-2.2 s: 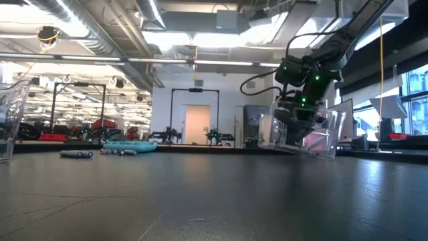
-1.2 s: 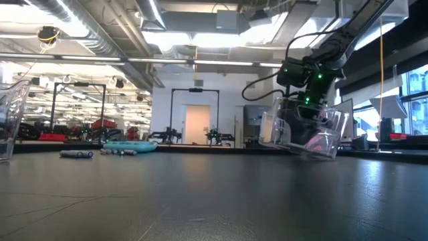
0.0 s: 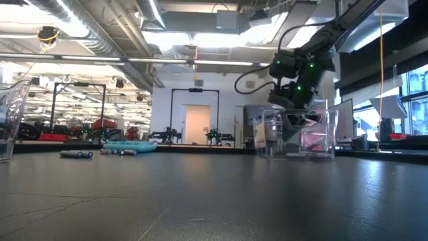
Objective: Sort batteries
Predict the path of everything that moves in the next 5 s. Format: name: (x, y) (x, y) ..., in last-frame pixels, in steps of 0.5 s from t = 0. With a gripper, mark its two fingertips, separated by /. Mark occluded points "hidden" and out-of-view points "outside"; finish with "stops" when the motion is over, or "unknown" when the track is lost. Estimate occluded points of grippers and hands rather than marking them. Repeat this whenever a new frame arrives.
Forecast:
clear plastic bin: (296, 134) (293, 134) (289, 134) (284, 134) (278, 134) (281, 134) stops
black and copper battery: (294, 155) (289, 155) (285, 155) (279, 155) (273, 154) (275, 144) (277, 105) hidden hidden hidden hidden
right gripper: (282, 143)/(289, 141) (278, 146)/(285, 145) (273, 150)/(282, 149) (268, 153)/(277, 152) (262, 155)/(272, 153) (270, 143)/(274, 142) (274, 87)/(278, 86) (278, 27)/(283, 25) outside outside outside

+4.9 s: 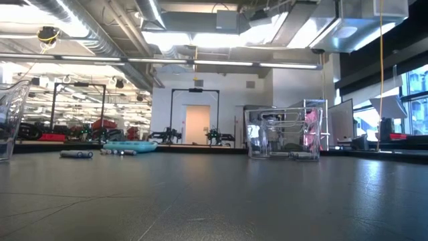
black and copper battery: hidden hidden hidden hidden (224, 156) (239, 157) (248, 158) (252, 159) (241, 161) hidden hidden
left gripper: outside outside outside outside outside (225, 115)/(216, 113) (252, 153)/(240, 150) (254, 162)/(250, 159) (241, 163)/(238, 159) outside outside
right gripper: outside outside outside (176, 27)/(178, 23) (223, 69)/(220, 63) (275, 25)/(272, 21) outside outside outside outside outside

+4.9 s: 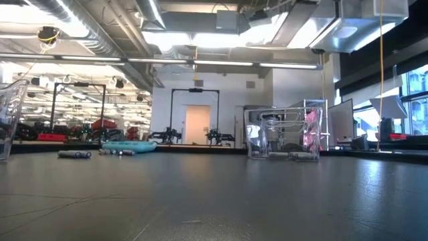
grey battery: (129, 153) (129, 153) (129, 153) (129, 153) (129, 153) (129, 153) (131, 153) (140, 153) (154, 153) (156, 153) (158, 153)
silver battery: (112, 152) (112, 152) (112, 152) (112, 152) (112, 152) (112, 152) (111, 152) (116, 152) (130, 152) stops
left gripper: outside outside outside (84, 9)/(79, 8) (122, 88)/(118, 85) (123, 129)/(116, 128) (127, 149)/(116, 148) (126, 156)/(117, 154) (122, 156)/(119, 155) outside outside

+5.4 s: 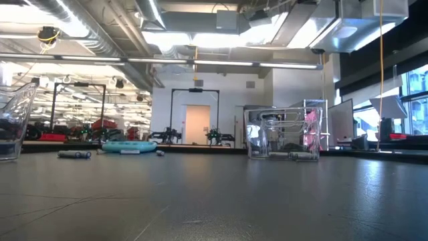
left gripper: outside outside outside outside (76, 59)/(72, 57) (108, 100)/(105, 99) (103, 133)/(102, 132) (99, 147)/(108, 144) (93, 154)/(101, 151) (93, 155)/(97, 153) outside

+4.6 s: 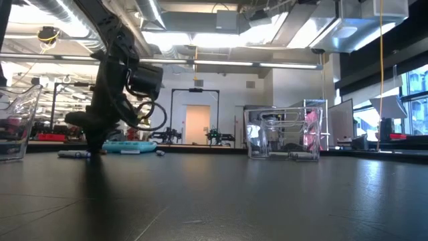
left gripper: (94, 155)/(97, 153) outside outside outside outside outside outside outside (59, 11)/(55, 9) (107, 64)/(105, 62) (62, 114)/(65, 112)

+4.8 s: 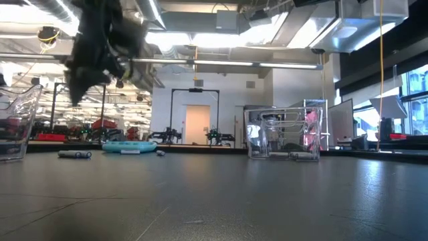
left gripper: (74, 106)/(77, 104) (43, 125)/(47, 123) (38, 135)/(43, 133) (34, 145)/(38, 144) (33, 153)/(37, 152) (48, 152)/(52, 151) (63, 151)/(67, 150) (74, 151)/(77, 150) (66, 153)/(65, 152) (57, 156)/(53, 153) (50, 157)/(46, 155)

